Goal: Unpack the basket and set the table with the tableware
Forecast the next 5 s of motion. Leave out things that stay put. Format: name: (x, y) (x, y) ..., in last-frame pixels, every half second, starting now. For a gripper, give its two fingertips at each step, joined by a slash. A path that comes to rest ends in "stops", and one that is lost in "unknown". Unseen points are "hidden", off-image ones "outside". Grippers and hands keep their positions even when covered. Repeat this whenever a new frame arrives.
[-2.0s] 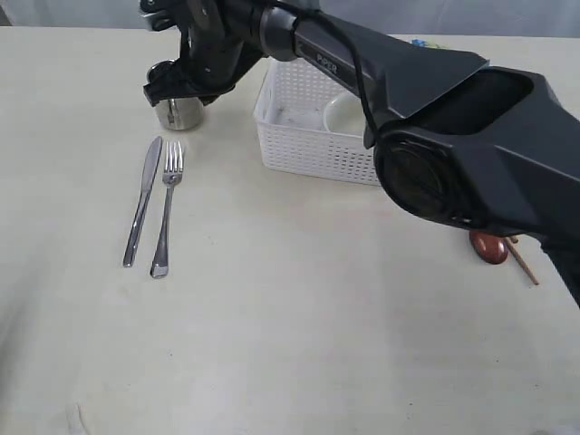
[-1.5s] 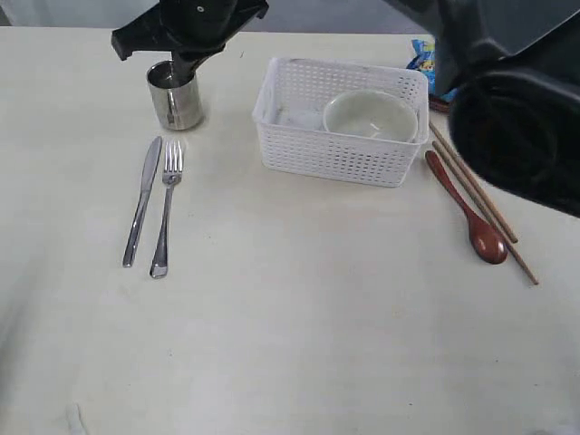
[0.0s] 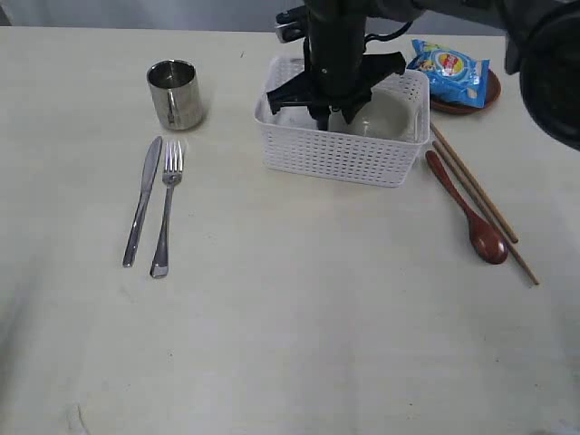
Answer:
white ceramic bowl: (371, 124) (371, 123) (372, 123) (372, 90) (348, 80) (292, 170) (269, 235) (266, 229) stops
robot's right gripper: (323, 126)/(347, 118) (299, 91)/(325, 85) (304, 131)/(343, 120) (325, 111)/(329, 110) (316, 10)/(321, 8) (241, 183)/(246, 179) (228, 258)/(231, 254) (222, 266)/(234, 251) (208, 220)/(239, 183) (342, 111)/(382, 85) (440, 136)/(483, 127)

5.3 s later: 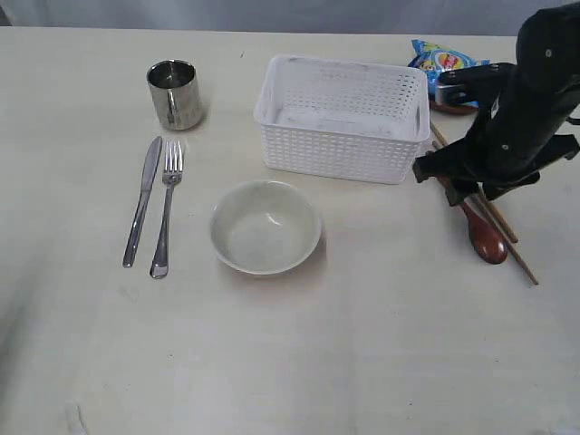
white plastic basket: (343, 119) (343, 119) (320, 119) (294, 120) (282, 121) (282, 121) (296, 101) (336, 69) (451, 41) (540, 24) (531, 55)
dark red wooden spoon: (470, 213) (468, 214) (439, 189) (371, 226) (327, 262) stops
blue chip bag: (447, 74) (447, 74) (447, 74) (447, 74) (447, 74) (447, 74) (447, 74) (447, 74) (447, 74) (444, 74) (430, 72)
brown wooden plate: (454, 85) (454, 85) (454, 85) (454, 85) (454, 85) (454, 85) (454, 85) (454, 85) (454, 85) (450, 85) (431, 82)
robot's right gripper: (452, 200)/(490, 194) (446, 222)/(482, 216) (446, 211)/(461, 208) (352, 174)/(352, 174) (363, 145)/(363, 145) (352, 25)/(382, 17) (319, 105)/(342, 100) (380, 63)/(382, 63) (397, 51)/(398, 51) outside outside

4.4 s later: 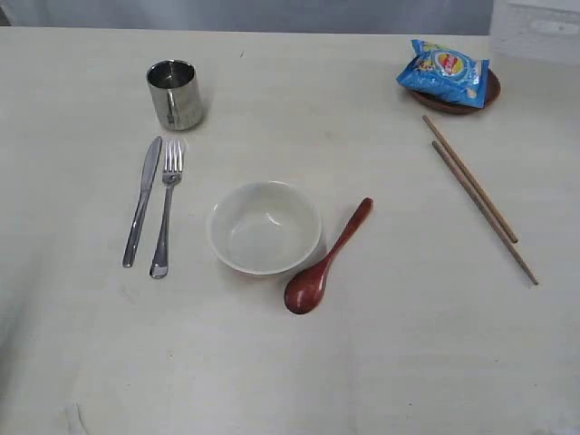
white plastic basket: (542, 18) (533, 49) (486, 66) (403, 64) (406, 64) (428, 67) (433, 69) stops
blue chip bag: (447, 74) (433, 73) (381, 71) (289, 70) (275, 71) stops
brown wooden plate: (454, 85) (435, 82) (383, 81) (300, 81) (286, 82) stops
robot's right gripper: outside outside (522, 71)/(523, 71) (424, 68)/(425, 68) (452, 75)/(453, 75) (470, 78)/(472, 78) (468, 45)/(510, 49) outside (396, 206)/(436, 209) (328, 199)/(364, 212) (351, 185)/(386, 198)

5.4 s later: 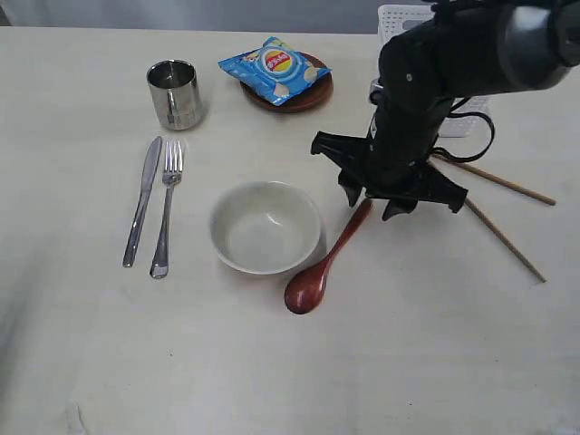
dark red wooden spoon: (326, 261) (337, 239) (362, 184) (319, 193) (275, 201) (251, 207) (254, 207) stops
wooden chopstick: (479, 215) (479, 215) (479, 215) (479, 215) (479, 215) (479, 215) (479, 215) (479, 215) (479, 215) (459, 201) (400, 179)
wooden chopstick: (471, 169) (471, 169) (471, 169) (471, 169) (471, 169) (471, 169) (471, 169) (471, 169) (471, 169) (482, 154) (498, 131)
robot's right gripper: (355, 201)/(388, 215) (351, 201)/(365, 206) (364, 114)/(380, 116) (248, 47)/(265, 46) (208, 118)/(223, 114) (202, 134)/(242, 121) (265, 83)/(303, 64) (437, 125)/(476, 112) (462, 212)/(494, 201) (468, 212)/(472, 211) (392, 180)/(396, 178)

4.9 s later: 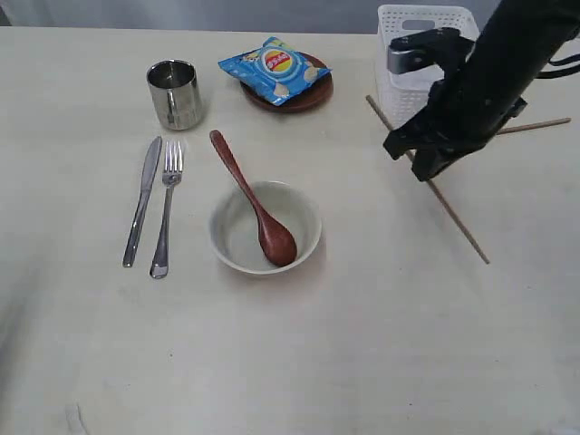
wooden chopstick: (428, 179) (290, 179) (264, 203) (263, 213) (262, 217) stops
robot's right gripper: (420, 175)/(424, 174) (275, 194)/(277, 190) (259, 208)/(261, 203) (261, 217)/(262, 213) (254, 228)/(264, 206) (302, 149)/(316, 125) (483, 104)/(512, 95) (544, 143)/(569, 138) (524, 114)/(550, 120) (525, 89)/(526, 89) (512, 119)/(512, 119)

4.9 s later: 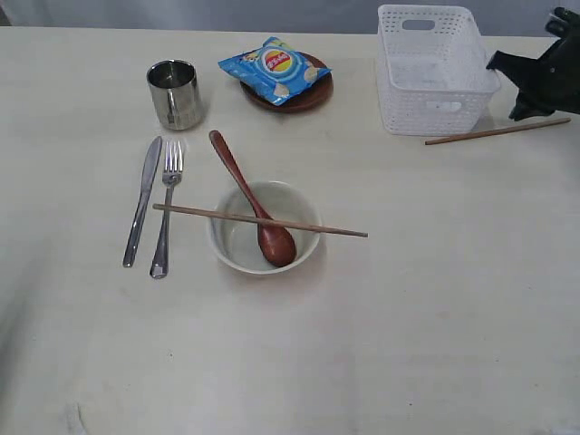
white plastic basket: (435, 72) (463, 76) (491, 81) (507, 83) (507, 81) (507, 77) (507, 75) (507, 75) (507, 75) (503, 66) (498, 55)
wooden chopstick: (498, 131) (502, 137) (505, 143) stops
robot's right gripper: (512, 117)/(513, 117) (527, 156)/(527, 156) (526, 122)/(526, 122) (493, 172)/(511, 156) (509, 162)/(516, 135) (512, 159)/(521, 133) (515, 158)/(519, 147) (505, 151)/(505, 151) (535, 153)/(535, 153) (514, 86)/(514, 86) (504, 162)/(508, 156)

